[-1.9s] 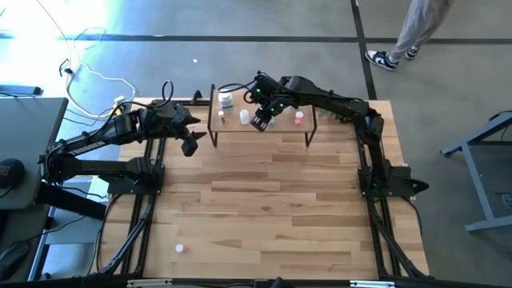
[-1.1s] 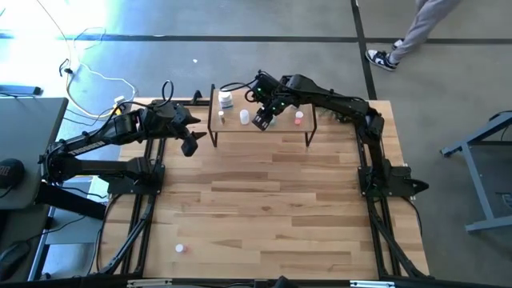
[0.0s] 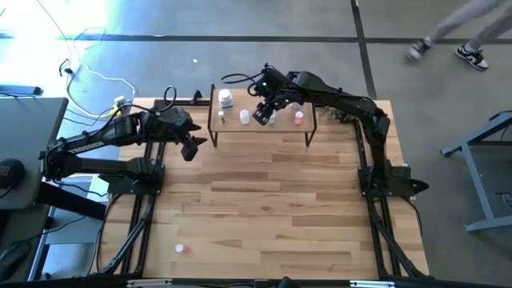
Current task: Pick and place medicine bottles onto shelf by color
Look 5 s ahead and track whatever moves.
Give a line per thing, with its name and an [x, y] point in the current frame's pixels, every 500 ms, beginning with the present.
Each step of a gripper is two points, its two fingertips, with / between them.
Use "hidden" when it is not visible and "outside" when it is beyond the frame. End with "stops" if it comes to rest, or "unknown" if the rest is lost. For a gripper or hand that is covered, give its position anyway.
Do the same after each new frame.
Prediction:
robot's left gripper: [202, 129]/[207, 139] [199, 149]/[203, 159] [195, 173]/[199, 182] [185, 201]/[189, 210] [175, 225]/[182, 234] [174, 238]/[182, 247] [175, 244]/[184, 253] [175, 244]/[184, 253] [178, 246]/[184, 253] [180, 250]/[183, 254] [190, 243]/[193, 247]
robot's right gripper: [259, 110]/[265, 103] [264, 104]/[271, 97] [276, 103]/[283, 95] [283, 108]/[289, 100] stops

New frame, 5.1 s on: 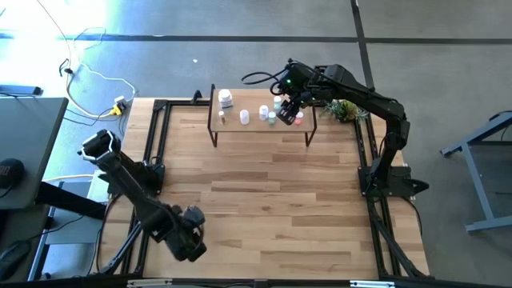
pink bottle with white cap: hidden hidden hidden [221, 72] [231, 86] [237, 94] hidden hidden hidden hidden hidden
robot's left gripper: [194, 235]/[197, 240] [213, 182]/[215, 188] [212, 115]/[214, 120] [217, 72]/[220, 77] [233, 83]/[235, 88] [234, 97]/[235, 102] [228, 104]/[229, 109] [227, 111]/[229, 116] [230, 112]/[231, 117] [230, 110]/[232, 117] [231, 108]/[234, 115]
robot's right gripper: [284, 108]/[291, 100] [285, 103]/[292, 94] [287, 98]/[295, 91] stops

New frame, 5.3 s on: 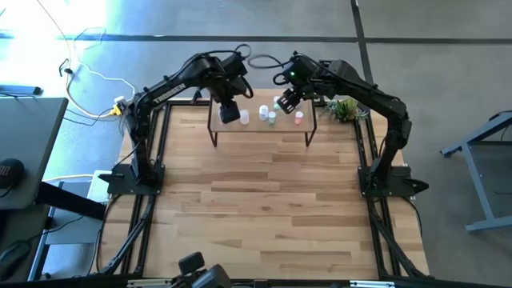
robot's left gripper: [231, 102]/[233, 110] [227, 101]/[229, 109] [218, 117]/[220, 125] [214, 129]/[215, 135] [216, 141]/[217, 148] [215, 151]/[215, 158] stops
robot's right gripper: [287, 96]/[296, 89] [288, 89]/[296, 81] [286, 104]/[292, 97] [306, 114]/[310, 106] [332, 125]/[335, 118] [333, 138]/[333, 132] [324, 148]/[323, 142] [319, 159]/[319, 152] stops

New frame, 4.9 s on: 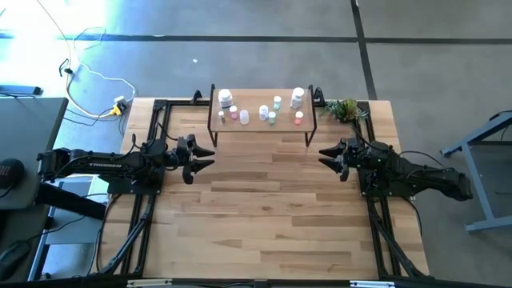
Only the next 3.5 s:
robot's left gripper: [215, 154]/[215, 161] [208, 149]/[207, 157] [194, 145]/[192, 153] stops

